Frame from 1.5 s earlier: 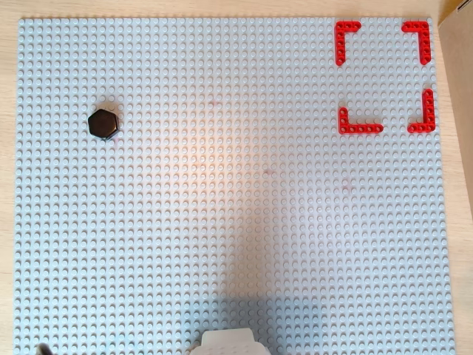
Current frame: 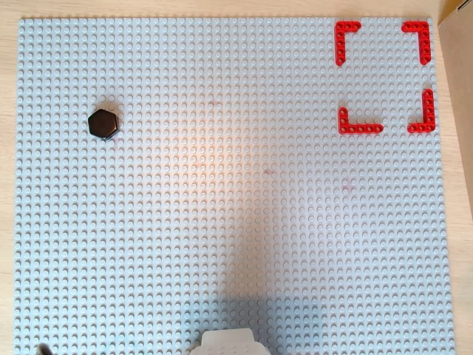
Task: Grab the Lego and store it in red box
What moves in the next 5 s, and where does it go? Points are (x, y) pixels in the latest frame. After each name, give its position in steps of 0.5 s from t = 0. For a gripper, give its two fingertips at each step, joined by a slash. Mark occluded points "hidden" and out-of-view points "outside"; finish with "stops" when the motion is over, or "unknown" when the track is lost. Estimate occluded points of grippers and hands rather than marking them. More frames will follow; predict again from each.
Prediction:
white robot gripper: outside outside outside (128, 268)/(171, 258) (119, 223)/(160, 212) (109, 178)/(149, 165) (105, 151)/(142, 138) (101, 133)/(137, 120) (96, 134)/(130, 119) (91, 137)/(124, 121) (85, 139)/(118, 123)

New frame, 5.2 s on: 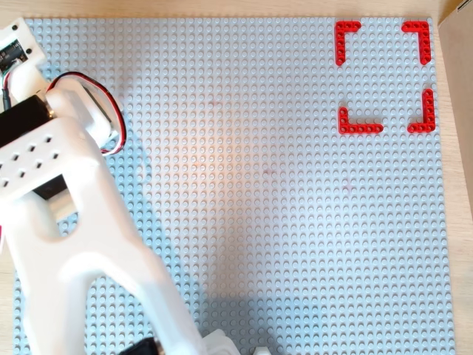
white robot gripper: (83, 141)/(115, 124) (85, 141)/(117, 125) (87, 142)/(118, 126) (87, 141)/(118, 125) (87, 141)/(118, 124) (88, 140)/(117, 124) (88, 139)/(117, 123) (89, 138)/(117, 123) (92, 135)/(117, 122) (92, 135)/(117, 122) (105, 131)/(132, 120)

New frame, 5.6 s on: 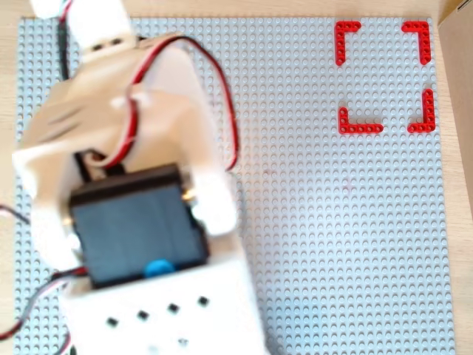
white robot gripper: (132, 123)/(161, 115) (207, 112)/(237, 110) (283, 101)/(313, 105) (359, 90)/(389, 99) (358, 88)/(397, 99) (331, 130)/(366, 139) (303, 171)/(335, 178) (275, 213)/(304, 217) outside outside outside

